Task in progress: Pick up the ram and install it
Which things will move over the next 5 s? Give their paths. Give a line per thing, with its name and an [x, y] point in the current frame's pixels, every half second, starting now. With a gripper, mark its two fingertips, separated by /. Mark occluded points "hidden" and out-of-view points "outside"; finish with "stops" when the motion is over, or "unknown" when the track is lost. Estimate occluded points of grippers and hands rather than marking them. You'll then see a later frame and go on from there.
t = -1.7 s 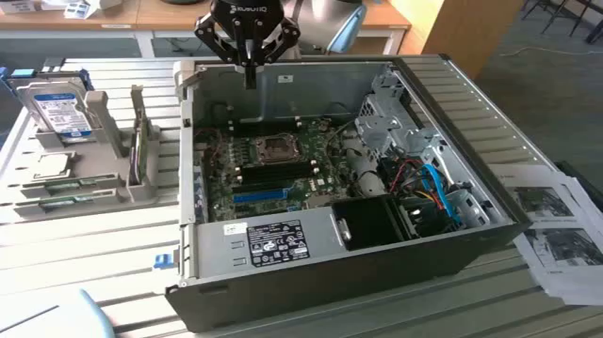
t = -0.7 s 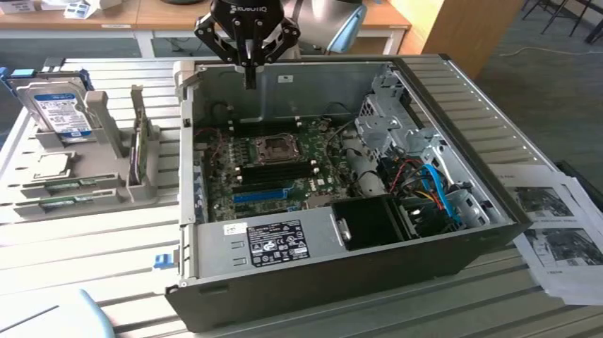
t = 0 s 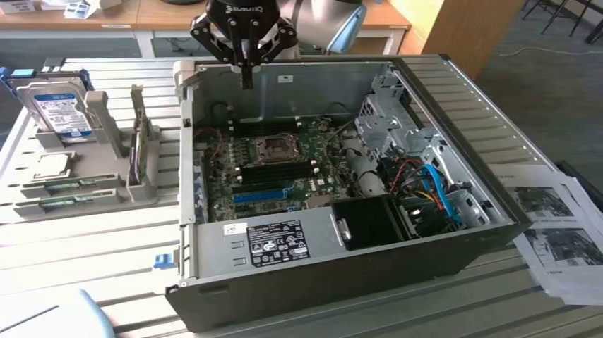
black Robotiq two-finger gripper: [245, 88]/[251, 88] [238, 89]/[244, 89] [231, 89]/[236, 89] [223, 90]/[228, 90] [215, 90]/[220, 90] [205, 90]/[210, 90] [192, 91]/[198, 91] [180, 92]/[186, 92] [168, 93]/[174, 93] [156, 94]/[162, 93] [143, 95]/[150, 94]

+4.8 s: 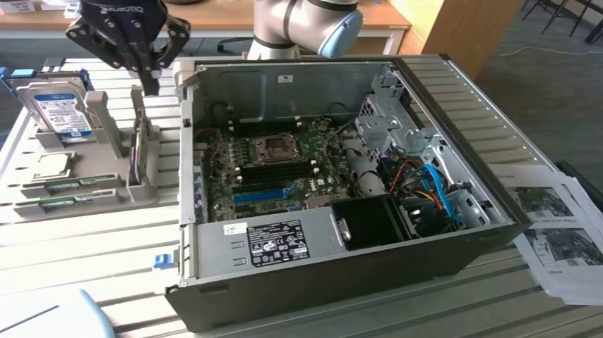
black Robotiq two-finger gripper: [149, 95]/[155, 94] [135, 96]/[142, 95] [121, 97]/[128, 96] [107, 97]/[115, 97] [93, 99]/[101, 98] [78, 99]/[86, 98] [63, 100]/[71, 99] [48, 100]/[56, 100] [34, 102]/[41, 101] [22, 103]/[30, 102] [12, 103]/[20, 102]

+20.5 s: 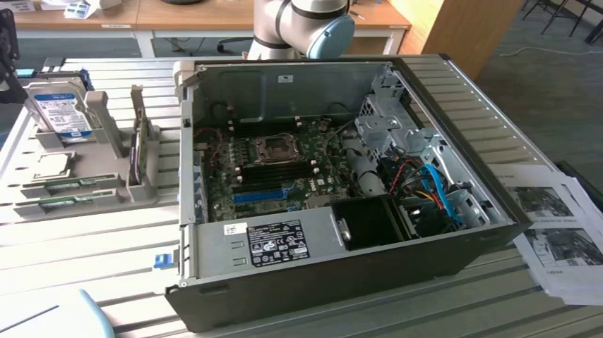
black Robotiq two-finger gripper: [17, 103]/[23, 99] [18, 103]/[23, 99] [18, 104]/[24, 99] [18, 104]/[24, 99] [19, 106]/[24, 100] [20, 107]/[25, 102] [21, 109]/[26, 103] [22, 111]/[27, 105] [26, 116]/[30, 111] [30, 122]/[34, 116] [33, 126]/[37, 120]

